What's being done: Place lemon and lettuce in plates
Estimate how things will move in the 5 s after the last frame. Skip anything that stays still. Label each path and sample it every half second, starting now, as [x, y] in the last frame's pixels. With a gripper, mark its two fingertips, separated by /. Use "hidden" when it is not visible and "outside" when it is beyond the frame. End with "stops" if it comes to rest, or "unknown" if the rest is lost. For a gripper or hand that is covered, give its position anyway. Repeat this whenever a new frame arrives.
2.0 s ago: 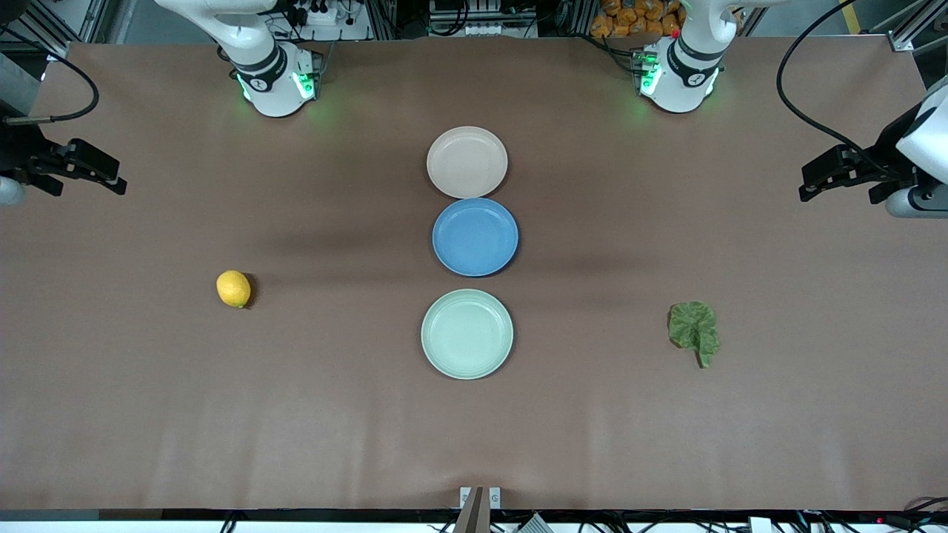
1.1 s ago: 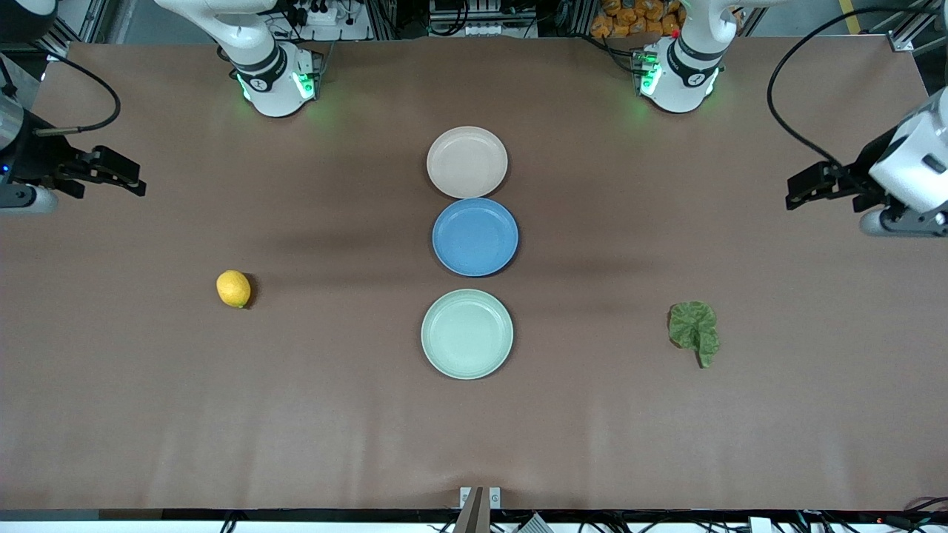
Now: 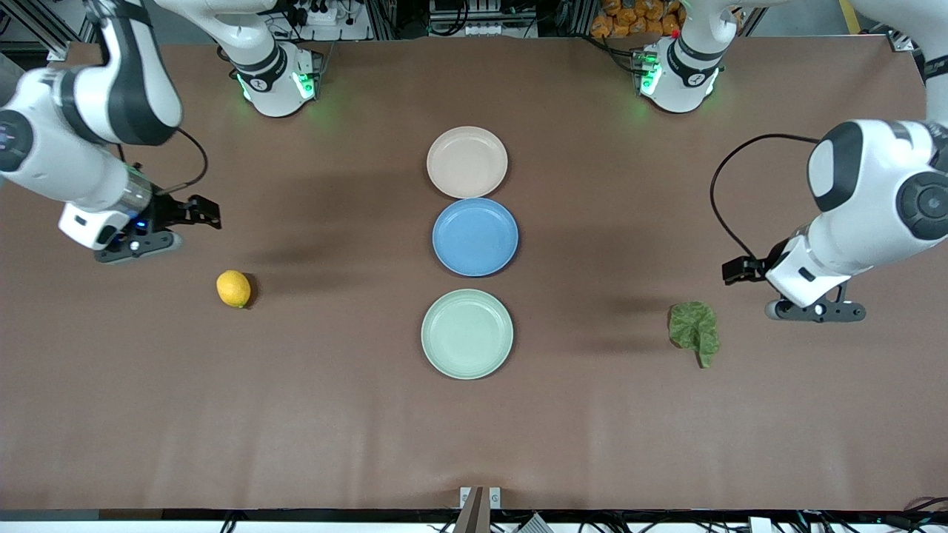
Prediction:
yellow lemon: [233, 289] [233, 289] [233, 289] [233, 289] [233, 289] [237, 288] [244, 286] [251, 284] [309, 252] [366, 223] [408, 198]
green lettuce leaf: [695, 330] [695, 330] [695, 330] [695, 330] [695, 330] [685, 335] [668, 343] [651, 352] [582, 347] [520, 348] [488, 346]
robot's left gripper: [729, 281]/[777, 283] [713, 309]/[759, 311] [694, 325]/[737, 327] [684, 331]/[724, 332] [680, 334]/[714, 335] [694, 341]/[699, 341] [696, 353]/[698, 353] [650, 358]/[652, 358] [583, 351]/[585, 351] [519, 354]/[520, 354] [488, 355]/[490, 355]
robot's right gripper: [174, 236]/[218, 225] [215, 257]/[255, 244] [218, 273]/[256, 258] [214, 288]/[251, 271] [214, 296]/[250, 280] [219, 296]/[245, 284] [219, 296]/[244, 285] [235, 288]/[261, 278] [285, 253]/[312, 247] [354, 217]/[381, 216] [395, 191]/[421, 194]

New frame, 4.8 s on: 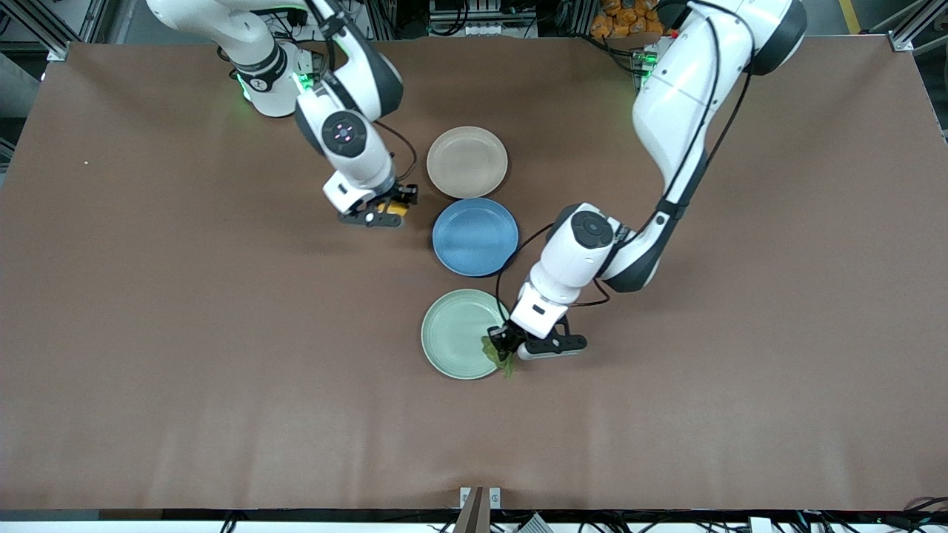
yellow lemon: [394, 209] [432, 179] [447, 176] [458, 173] [452, 173] [445, 172] stops
green lettuce leaf: [499, 351] [469, 337] stops
robot's left gripper: [500, 357]/[502, 357] [468, 342]/[469, 342] [458, 342]/[478, 339] [488, 350]/[528, 341] [566, 336]/[615, 328] [652, 307]/[708, 302] [723, 263]/[786, 258] [766, 217]/[834, 211] [779, 198]/[847, 191] [800, 199]/[864, 190] [798, 201]/[860, 192]
robot's right gripper: [379, 202]/[406, 203] [416, 174]/[442, 178] [442, 165]/[466, 173] [444, 165]/[473, 176] [434, 180]/[467, 193] [375, 230]/[411, 241] [309, 263]/[345, 274] [251, 281]/[288, 290] [223, 288]/[262, 294] [238, 275]/[275, 278] [236, 250]/[274, 252]

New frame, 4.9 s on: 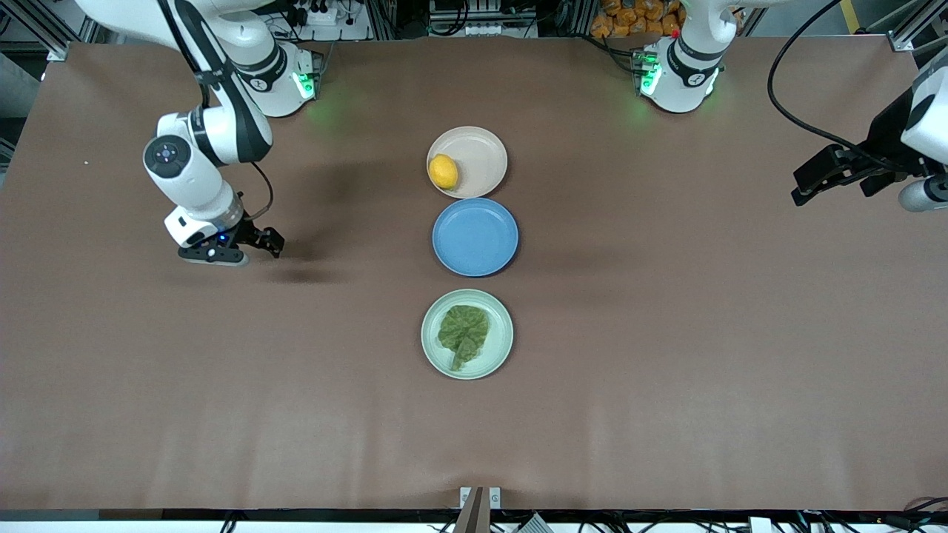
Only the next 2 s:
robot's right gripper: [237, 252]/[275, 255] [211, 249]/[250, 249] [199, 245]/[240, 244] [160, 238]/[207, 239] [120, 222]/[171, 218]

